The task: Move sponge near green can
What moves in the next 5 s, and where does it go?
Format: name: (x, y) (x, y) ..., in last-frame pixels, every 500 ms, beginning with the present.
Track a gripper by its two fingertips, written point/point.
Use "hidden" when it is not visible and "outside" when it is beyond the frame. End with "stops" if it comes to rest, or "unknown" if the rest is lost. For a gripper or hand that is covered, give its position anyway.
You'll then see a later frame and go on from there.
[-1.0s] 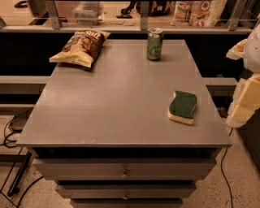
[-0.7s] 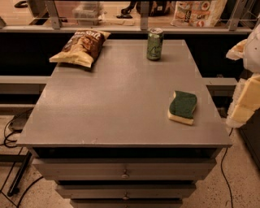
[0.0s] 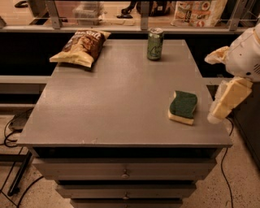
green and yellow sponge: (183, 107) (183, 107) (183, 107) (183, 107) (183, 107) (183, 106) (183, 100) (191, 83) (197, 66) (192, 66) (184, 58)
robot gripper: (212, 119)/(206, 60) (203, 117)/(198, 64) (200, 117)/(197, 66) (192, 122)/(192, 75) (185, 128)/(189, 85) (181, 123)/(184, 89) (181, 115)/(184, 86) (189, 98)/(191, 70) (195, 82)/(197, 53) (186, 79)/(194, 56) (177, 69)/(188, 50)

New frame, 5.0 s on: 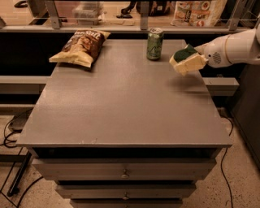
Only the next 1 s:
green and yellow sponge: (184, 58) (178, 55) (172, 55)
robot gripper: (177, 69)/(188, 50) (171, 64)/(181, 49) (165, 63)/(175, 48)

